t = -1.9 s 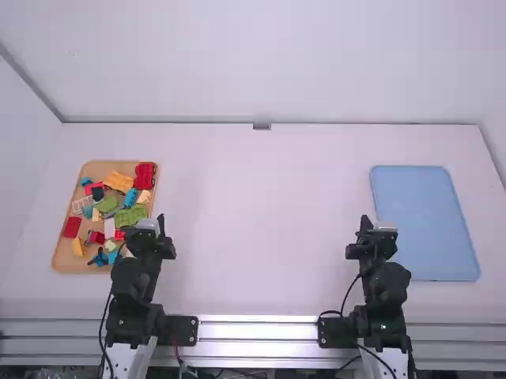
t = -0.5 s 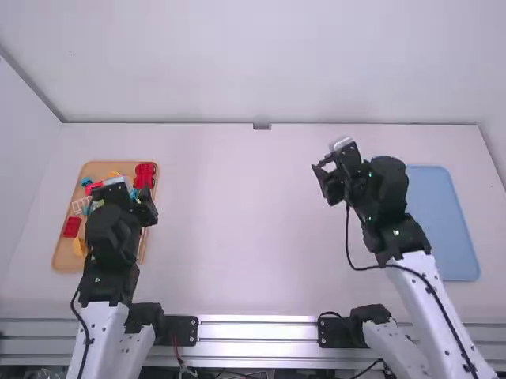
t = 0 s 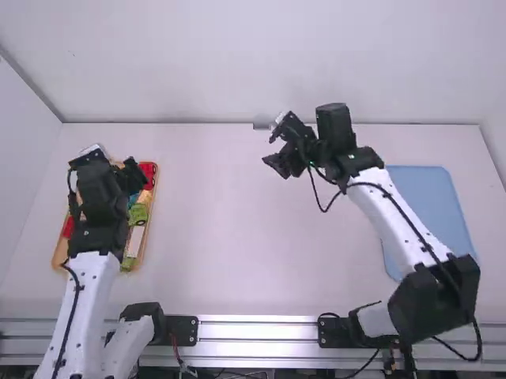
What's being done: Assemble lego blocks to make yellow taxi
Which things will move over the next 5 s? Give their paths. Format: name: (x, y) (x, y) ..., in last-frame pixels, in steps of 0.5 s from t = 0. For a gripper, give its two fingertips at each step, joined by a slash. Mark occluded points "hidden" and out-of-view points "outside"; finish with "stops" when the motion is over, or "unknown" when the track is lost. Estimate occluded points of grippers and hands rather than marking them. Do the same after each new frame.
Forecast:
yellow wheeled car base: hidden (119, 182) (119, 182) (119, 182) (119, 182) (119, 182) (119, 182) (119, 182) (116, 174) (122, 158) (213, 183)
robot's left gripper: (105, 175)/(132, 161) (83, 179)/(112, 155) (79, 184)/(107, 160) (57, 208)/(79, 177) (85, 187)/(108, 161) (111, 187)/(129, 167) (113, 188)/(130, 169) (118, 196)/(132, 177) (115, 192)/(127, 179) (112, 158)/(128, 148) (204, 190)/(218, 200)
robot's right gripper: (265, 159)/(282, 138) (229, 167)/(238, 135) (220, 160)/(230, 126) (215, 165)/(228, 132) (216, 161)/(229, 129) (216, 161)/(229, 129) (216, 163)/(230, 131) (217, 165)/(230, 133) (219, 164)/(233, 133) (229, 159)/(244, 129) (254, 147)/(273, 119)

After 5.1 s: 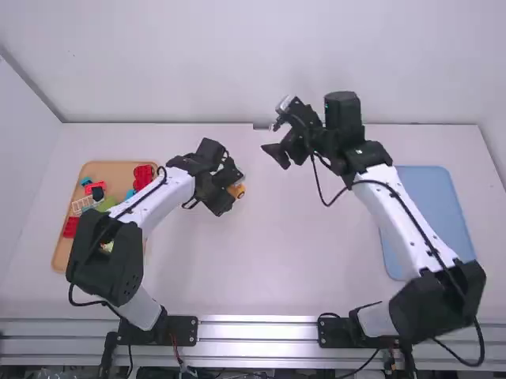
yellow wheeled car base: (231, 188) (256, 218) (253, 227) stops
robot's left gripper: (215, 194)/(228, 207) (248, 215)/(251, 232) (247, 211)/(247, 237) (221, 176)/(234, 204) (113, 174)/(147, 165) (46, 226)/(67, 193) (51, 223)/(73, 203) (77, 220)/(94, 216) (82, 224)/(99, 220) (86, 222)/(103, 217) (90, 220)/(103, 217)
robot's right gripper: (263, 147)/(284, 118) (282, 171)/(307, 145) (278, 172)/(303, 146) (266, 168)/(287, 140) (229, 178)/(238, 143) (225, 180)/(232, 145) (226, 178)/(234, 143) (225, 176)/(234, 141) (227, 173)/(237, 139) stops

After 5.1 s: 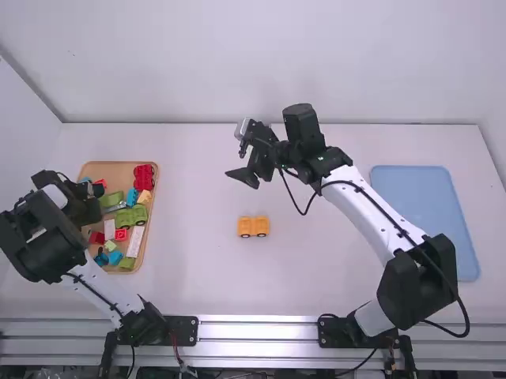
small yellow brick: hidden hidden hidden hidden hidden hidden hidden (232, 152) (240, 148) (256, 152) (287, 177)
robot's left gripper: (90, 220)/(101, 217) (85, 217)/(100, 213) (92, 217)/(100, 214) (93, 218)/(100, 215) (86, 209)/(92, 206) (146, 161)/(153, 163) (211, 158)/(216, 162) (239, 155)/(244, 159) (242, 151)/(248, 155) (231, 144)/(258, 162) (214, 145)/(242, 159)
robot's right gripper: (228, 173)/(238, 139) (229, 173)/(240, 139) (230, 172)/(241, 139) (231, 173)/(241, 140) (235, 162)/(249, 132) (239, 145)/(256, 124) (237, 153)/(247, 137) (233, 154)/(243, 139) (233, 150)/(241, 142) (236, 145)/(240, 141) (281, 163)/(289, 161)

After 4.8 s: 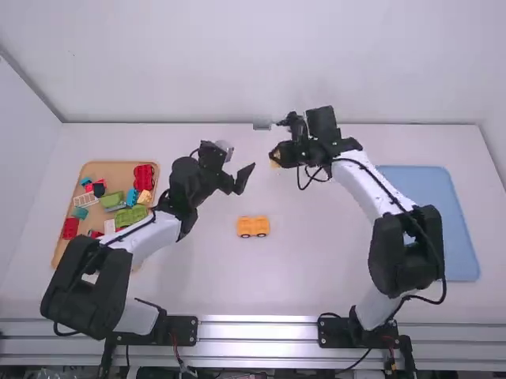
small yellow brick: (276, 159) (303, 203) (300, 212) (297, 221) (294, 228) stops
robot's left gripper: (227, 148)/(254, 165) (205, 141)/(233, 153) (205, 147)/(233, 158) (205, 147)/(233, 158) (205, 148)/(233, 159) (205, 149)/(233, 160) (205, 149)/(233, 160) (207, 156)/(234, 168) (232, 191)/(237, 222) (234, 189)/(238, 222) (237, 190)/(240, 223)
robot's right gripper: (269, 155)/(275, 153) (295, 194)/(303, 194) (290, 211)/(298, 215) (296, 211)/(300, 218) (296, 224)/(299, 232) (289, 205)/(299, 233) (301, 183)/(313, 213) (287, 165)/(308, 166) (282, 195)/(285, 164) (290, 210)/(292, 179) (292, 233)/(293, 208)

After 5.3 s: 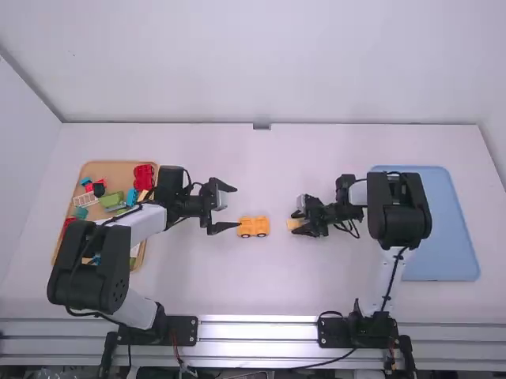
small yellow brick: (294, 224) (287, 217) (279, 207) (270, 214) (264, 218) (260, 217) (257, 218) (261, 218) stops
robot's left gripper: (238, 191)/(240, 223) (245, 200)/(246, 232) (250, 211)/(250, 240) (252, 218)/(253, 234) (253, 215)/(254, 231) stops
robot's right gripper: (292, 231)/(291, 217) (292, 228)/(292, 220) (277, 211)/(276, 203) (264, 221)/(263, 213) (263, 224)/(263, 216) (261, 221)/(261, 213) (257, 222)/(257, 214) (264, 221)/(264, 213) (265, 222)/(265, 214) (264, 222)/(264, 214) (262, 222)/(261, 214)

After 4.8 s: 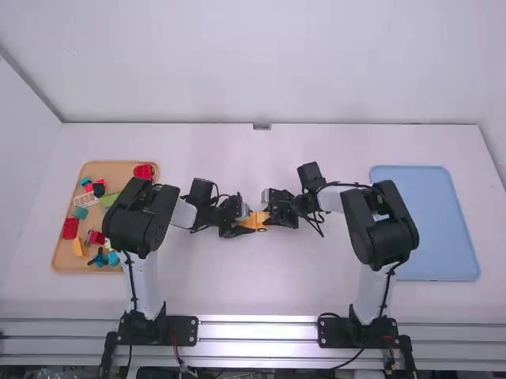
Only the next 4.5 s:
robot's right gripper: (263, 222)/(263, 214) (257, 225)/(257, 217) (256, 223)/(256, 215) (261, 220)/(261, 211) (258, 222)/(258, 213) (259, 225)/(260, 209) (264, 222)/(265, 213) (265, 224)/(266, 211) (270, 214)/(271, 204) (257, 214)/(257, 214)

